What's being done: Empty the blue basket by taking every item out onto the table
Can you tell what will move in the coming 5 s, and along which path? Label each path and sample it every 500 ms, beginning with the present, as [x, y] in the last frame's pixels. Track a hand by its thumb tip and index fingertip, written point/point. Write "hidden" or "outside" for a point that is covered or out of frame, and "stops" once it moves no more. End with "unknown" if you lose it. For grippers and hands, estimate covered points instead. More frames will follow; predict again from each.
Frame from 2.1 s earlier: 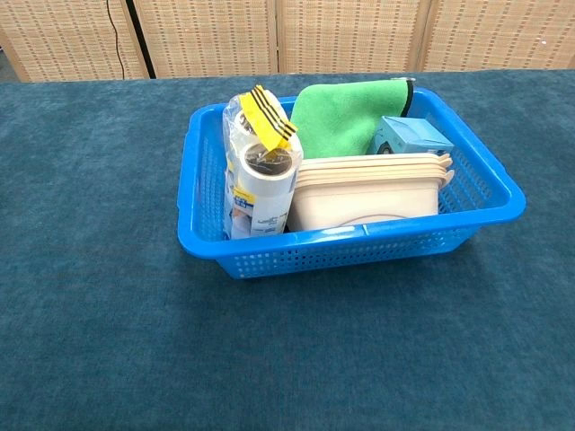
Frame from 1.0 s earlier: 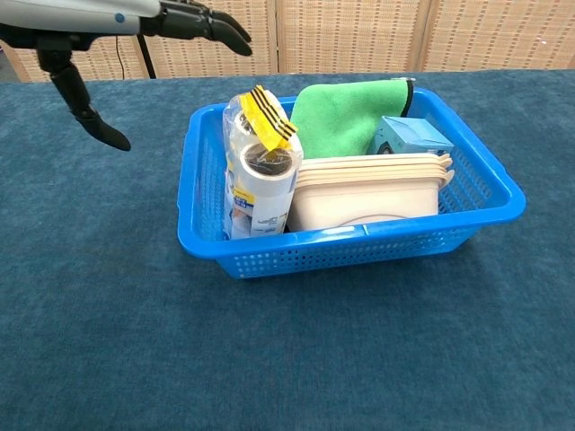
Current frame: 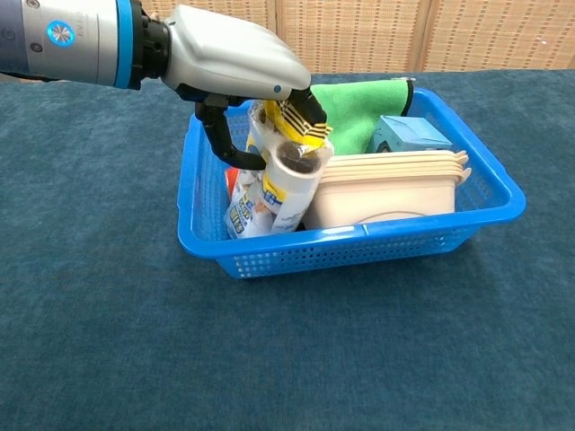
pack of white lint rolls: [277, 175] [280, 55] [192, 2] [159, 70] [199, 107] stops
stack of beige containers: [382, 192] [390, 191] [392, 191] [392, 191] [392, 191] [392, 191] [392, 191] [392, 191] [386, 187] [399, 124] [426, 25]
left robot hand: [262, 164]/[322, 124] outside outside [118, 13]/[167, 0] [55, 4]/[112, 0] outside outside outside outside outside outside
right robot hand: outside outside outside outside outside [573, 81]/[541, 2] [544, 163]/[449, 61] [471, 192]/[384, 103] [423, 179]/[373, 138] [432, 105]/[397, 94] [481, 1]/[440, 0]

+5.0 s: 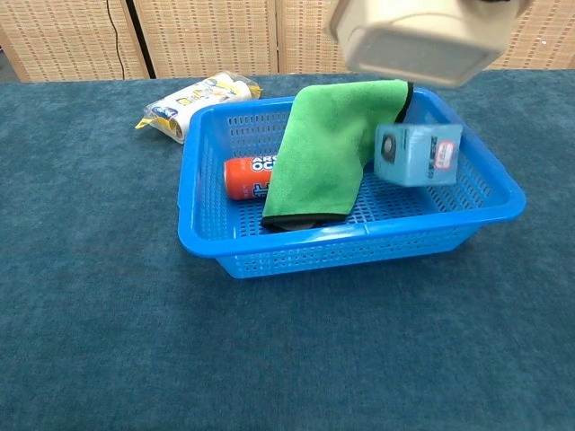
stack of beige containers: [426, 25] [544, 2] [542, 109] [549, 112] stops
green towel: [331, 147] [331, 147] [331, 147] [331, 147] [331, 147] [331, 147] [332, 145] [338, 95] [390, 31] [440, 45] [425, 111]
light blue box: [417, 155] [402, 192] [402, 192] [402, 192] [402, 192] [402, 192] [401, 196] [401, 203] stops
right robot hand: [481, 1]/[440, 0] outside [547, 3]/[512, 0] [466, 70]/[422, 0] [383, 108]/[341, 30] [356, 123]/[325, 76] [345, 88]/[335, 84] [360, 40]/[346, 38] [377, 2]/[361, 0] outside [431, 30]/[393, 0]

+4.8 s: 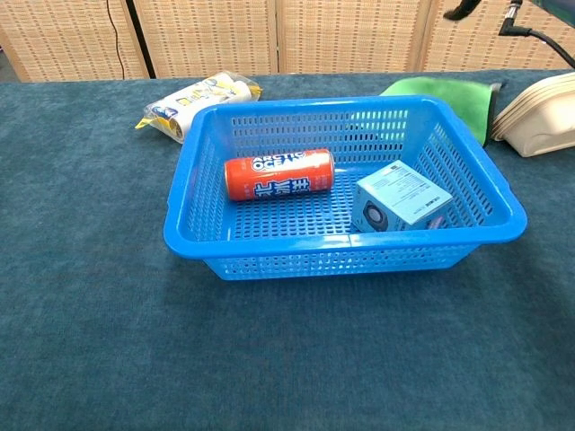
light blue box: [401, 203] [401, 203] [401, 203] [401, 203] [401, 203] [401, 203] [392, 165] [418, 53] [514, 95] [523, 144] [506, 163]
right robot hand: [447, 16]/[413, 0] [407, 52]/[363, 0] [398, 117]/[330, 46] [431, 195]/[329, 133] [452, 208]/[346, 154] [452, 223]/[357, 171] [426, 186]/[365, 127] [448, 80]/[399, 8] [538, 119]/[507, 47] [573, 138]/[521, 56] [505, 127]/[433, 32]

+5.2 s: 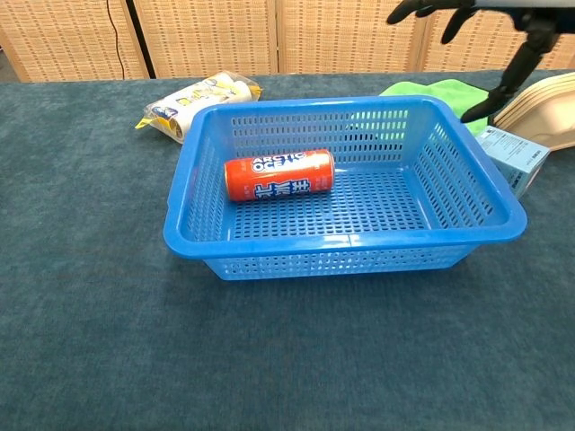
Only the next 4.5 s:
orange soda can: [279, 175] [279, 175] [279, 175] [279, 176] [279, 178] [277, 186] [281, 163] [337, 85] [517, 24] [569, 105]
right robot hand: [464, 119]/[390, 21] [375, 152]/[315, 80] [337, 179]/[286, 120] [327, 194]/[280, 142] [321, 202]/[279, 155] [315, 206]/[277, 160] [311, 181]/[284, 142] [369, 109]/[341, 62] [550, 51]/[520, 4] outside

